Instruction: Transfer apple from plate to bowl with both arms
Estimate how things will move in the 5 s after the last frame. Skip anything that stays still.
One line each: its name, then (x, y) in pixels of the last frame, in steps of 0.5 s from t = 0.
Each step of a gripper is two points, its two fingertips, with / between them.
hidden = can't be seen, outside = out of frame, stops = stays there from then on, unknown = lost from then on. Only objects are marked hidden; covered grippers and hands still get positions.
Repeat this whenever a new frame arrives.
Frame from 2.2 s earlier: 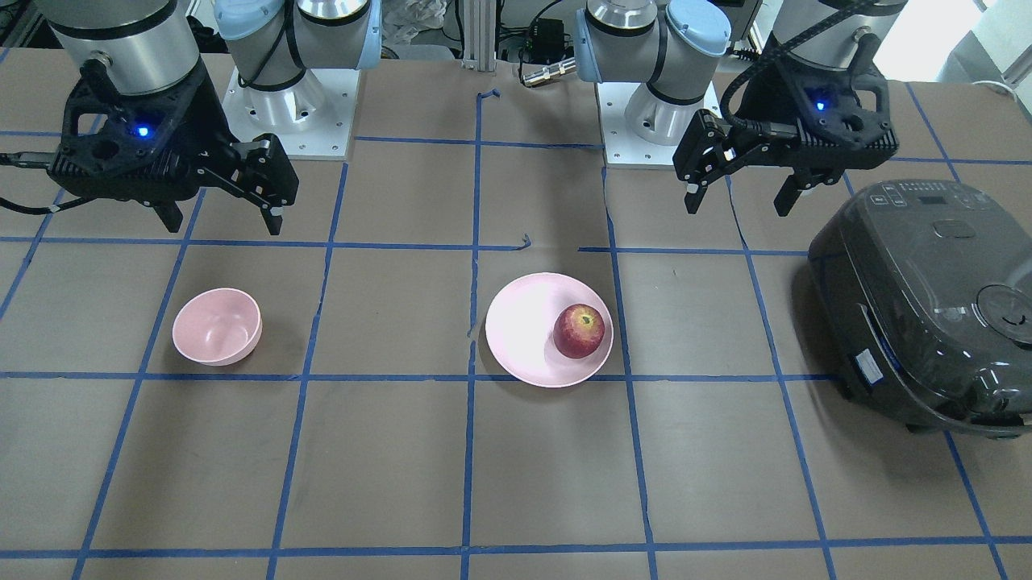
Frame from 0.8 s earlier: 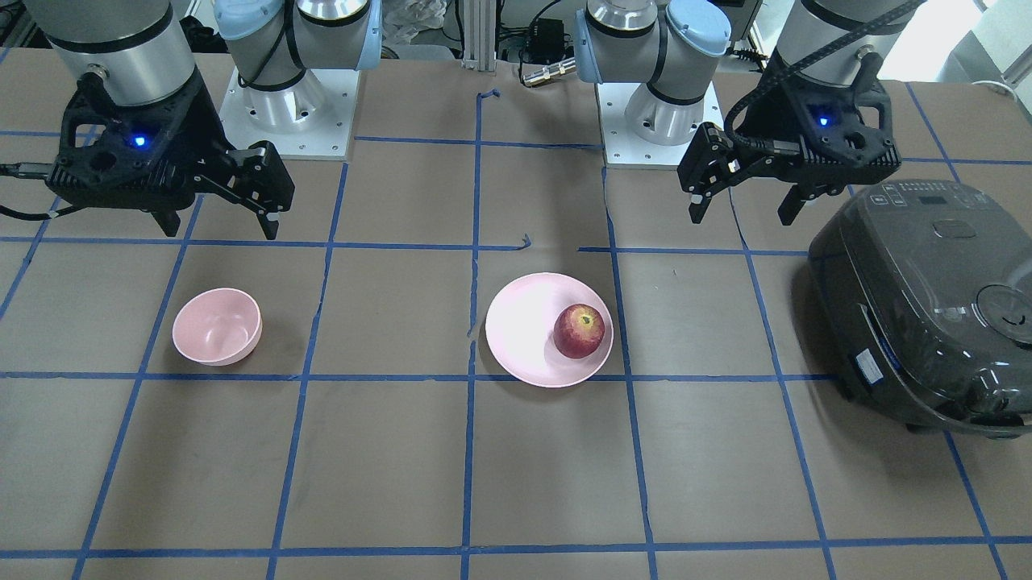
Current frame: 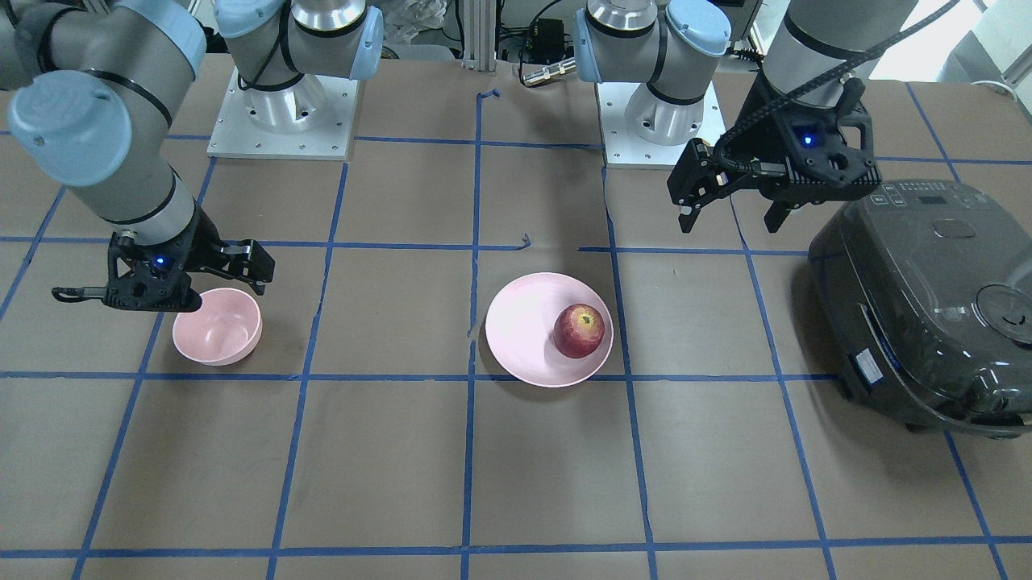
red apple: (579, 330) (579, 330) (579, 330) (579, 330) (579, 330) (579, 330) (579, 330) (572, 331) (565, 332) (484, 317) (430, 313)
small pink bowl: (216, 325) (216, 325) (216, 325) (238, 326) (266, 328) (294, 329) (360, 323) (368, 323) stops
robot's left gripper: (767, 226)/(688, 227) (747, 244)/(671, 246) (675, 274)/(607, 279) (637, 300)/(578, 308) (617, 319)/(562, 329) (606, 329)/(553, 339) (599, 335)/(555, 343) (604, 334)/(559, 342) (572, 333)/(525, 344) (504, 315)/(454, 329) (436, 301)/(386, 316)
robot's right gripper: (259, 286)/(191, 284) (282, 314)/(224, 312) (279, 324)/(244, 323) (259, 329)/(256, 329) (289, 333)/(286, 333) (373, 321)/(371, 321) (408, 316)/(403, 316) (422, 323)/(365, 323) (334, 295)/(255, 286) (282, 250)/(197, 237) (279, 235)/(193, 223)

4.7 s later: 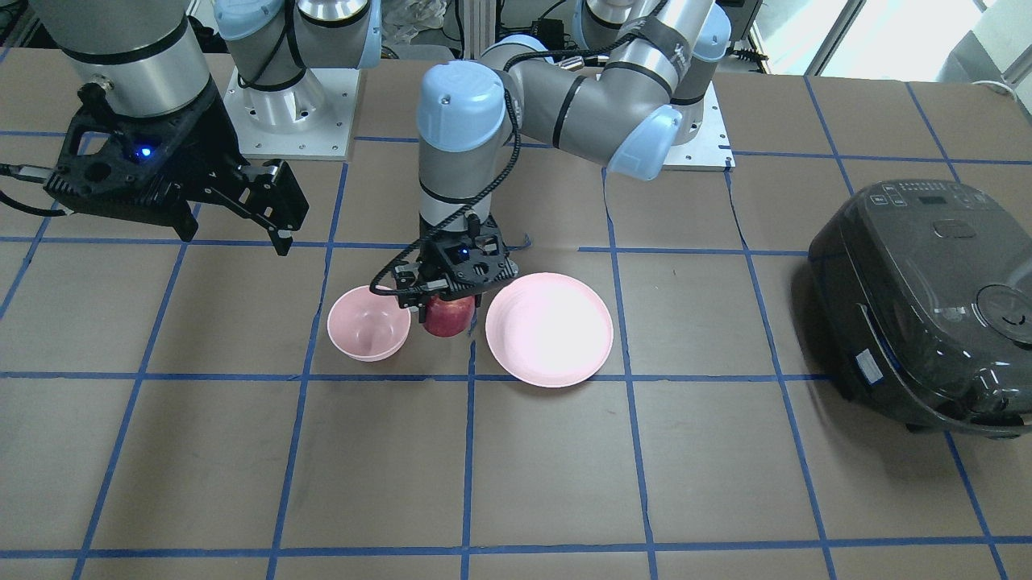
red apple: (448, 311) (417, 315) (386, 320) (378, 322) stops
robot's left gripper: (467, 305)/(417, 320) (425, 304)/(376, 320) (405, 312)/(358, 328) (401, 319)/(355, 336) (406, 316)/(354, 337) (409, 309)/(351, 330) (487, 329)/(428, 349) (636, 346)/(570, 359) (785, 268)/(706, 275) (818, 210)/(733, 215) (803, 212)/(720, 215)

